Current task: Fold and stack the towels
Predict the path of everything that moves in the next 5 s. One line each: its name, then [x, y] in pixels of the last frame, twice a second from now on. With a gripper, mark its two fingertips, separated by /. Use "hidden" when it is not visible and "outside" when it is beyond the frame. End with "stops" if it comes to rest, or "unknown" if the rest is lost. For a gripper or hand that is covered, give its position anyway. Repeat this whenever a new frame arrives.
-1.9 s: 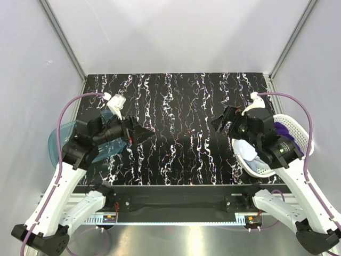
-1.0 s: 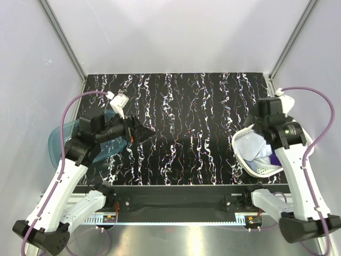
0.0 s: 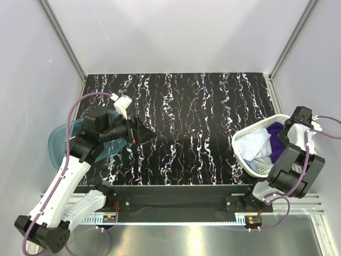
purple towel: [283, 142] [258, 106] [210, 97] [189, 139] [188, 143] [188, 143] [188, 143] [187, 132] [187, 92] [196, 138] [190, 133]
left gripper: [157, 137]/[158, 135] [153, 130]/[154, 128] [148, 124]/[150, 122] [149, 128]/[154, 124] [157, 132]/[163, 130] [160, 139]/[168, 134] [163, 139]/[166, 137] [161, 123]/[162, 122] [144, 100]/[146, 99] [144, 122]/[146, 120] [154, 128]/[158, 127]
right gripper: [278, 135]/[283, 142] [253, 93]/[256, 98] [221, 95]/[223, 97] [204, 125]/[213, 129] [186, 116]/[193, 117] [179, 118]/[187, 118] [181, 119]/[184, 119] [194, 101]/[196, 102] [230, 74]/[232, 77] [226, 96]/[228, 98] [208, 110]/[212, 111]

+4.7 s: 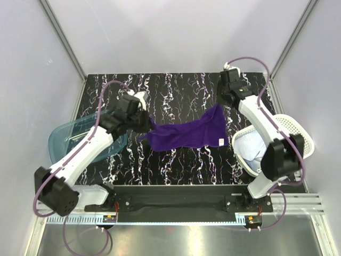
purple towel: [189, 133] [190, 133] [192, 133] [192, 133] [192, 133] [192, 133] [190, 131] [188, 120] [189, 112] [190, 135] [181, 131]
left gripper: [152, 130]/[153, 128] [155, 127]/[161, 125] [155, 127]/[164, 125] [147, 132]/[158, 131] [147, 132]/[158, 133] [150, 133]/[158, 135] [149, 130]/[151, 131] [140, 110]/[142, 109] [144, 89]/[145, 87] [142, 83]/[144, 80] [150, 75]/[152, 74]
right gripper: [218, 103]/[220, 104] [199, 115]/[205, 117] [182, 127]/[190, 128] [175, 132]/[181, 133] [178, 131]/[182, 133] [181, 134]/[184, 135] [188, 126]/[190, 127] [209, 103]/[211, 105] [234, 85]/[236, 87] [236, 84]/[237, 86] [210, 75]/[211, 76]

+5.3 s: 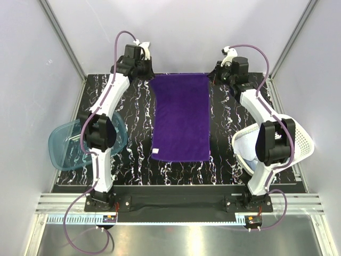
purple towel: [181, 117] [181, 128] [182, 131] [182, 132] [182, 132] [182, 132] [182, 132] [182, 132] [182, 133] [181, 135] [181, 137]
left gripper: [152, 78]/[154, 78] [152, 102]/[154, 101] [153, 122]/[154, 122] [148, 145]/[154, 147] [144, 143]/[153, 142] [145, 143]/[155, 141] [146, 143]/[156, 141] [147, 143]/[155, 142] [149, 142]/[152, 141] [149, 150]/[151, 150] [149, 146]/[153, 145]
right gripper: [207, 76]/[208, 77] [205, 101]/[206, 102] [209, 120]/[211, 121] [212, 140]/[219, 142] [208, 139]/[215, 144] [204, 139]/[211, 147] [203, 139]/[208, 149] [204, 138]/[208, 145] [206, 135]/[208, 139] [210, 145]/[212, 148] [211, 146]/[214, 148]

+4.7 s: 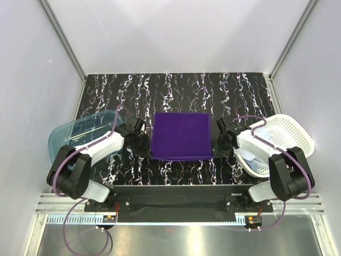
left gripper: [149, 156]/[151, 156] [150, 137]/[154, 136] [151, 119]/[158, 117] [152, 115]/[159, 114] [152, 116]/[158, 115] [153, 116]/[158, 115] [154, 115]/[158, 114] stops
right gripper: [213, 154]/[215, 156] [209, 138]/[213, 141] [205, 123]/[210, 126] [205, 118]/[210, 121] [206, 115]/[211, 118] [206, 113]/[211, 116] [207, 113]/[212, 116] [206, 114]/[211, 117] stops

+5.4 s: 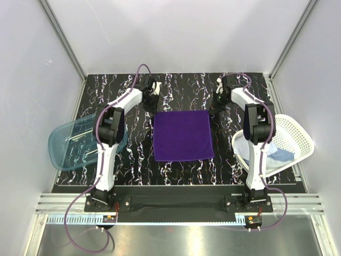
purple towel: [183, 136] [183, 136] [183, 136] [183, 136] [183, 134] [183, 128] [183, 124] [183, 127] [183, 132] [183, 134] [183, 136]
left gripper: [155, 114]/[157, 113] [152, 112]/[159, 112] [153, 112]/[159, 113] [155, 113]/[158, 113] [156, 110]/[157, 110] [155, 105]/[157, 105] [155, 99]/[156, 99] [153, 107]/[155, 107] [152, 118]/[154, 118] [152, 130]/[154, 130] [152, 137]/[155, 137]
right gripper: [208, 111]/[210, 113] [205, 108]/[211, 108] [203, 110]/[211, 109] [203, 110]/[210, 108] [204, 108]/[211, 107] [207, 104]/[211, 104] [209, 101]/[211, 102] [210, 105]/[211, 106] [211, 115]/[212, 116] [211, 127]/[213, 128] [211, 132]/[213, 132]

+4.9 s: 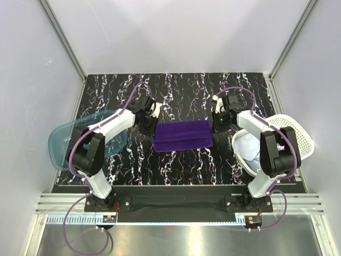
purple towel: [183, 136] [183, 136] [183, 136] [183, 136] [183, 137] [182, 139] [181, 142] [180, 142] stops
left gripper: [152, 137]/[154, 137] [152, 136]/[159, 137] [149, 144]/[156, 144] [149, 141]/[156, 140] [151, 147]/[157, 146] [151, 147]/[155, 146] [150, 149]/[153, 148] [149, 143]/[156, 142] [152, 147]/[159, 146] [148, 143]/[157, 143] [148, 142]/[156, 143]
right gripper: [211, 132]/[213, 132] [211, 131]/[216, 132] [210, 144]/[216, 142] [212, 137]/[217, 138] [211, 140]/[215, 142] [212, 140]/[215, 142] [211, 149]/[214, 150] [205, 145]/[211, 146] [196, 150]/[205, 150] [199, 135]/[207, 137] [201, 137]/[208, 138]

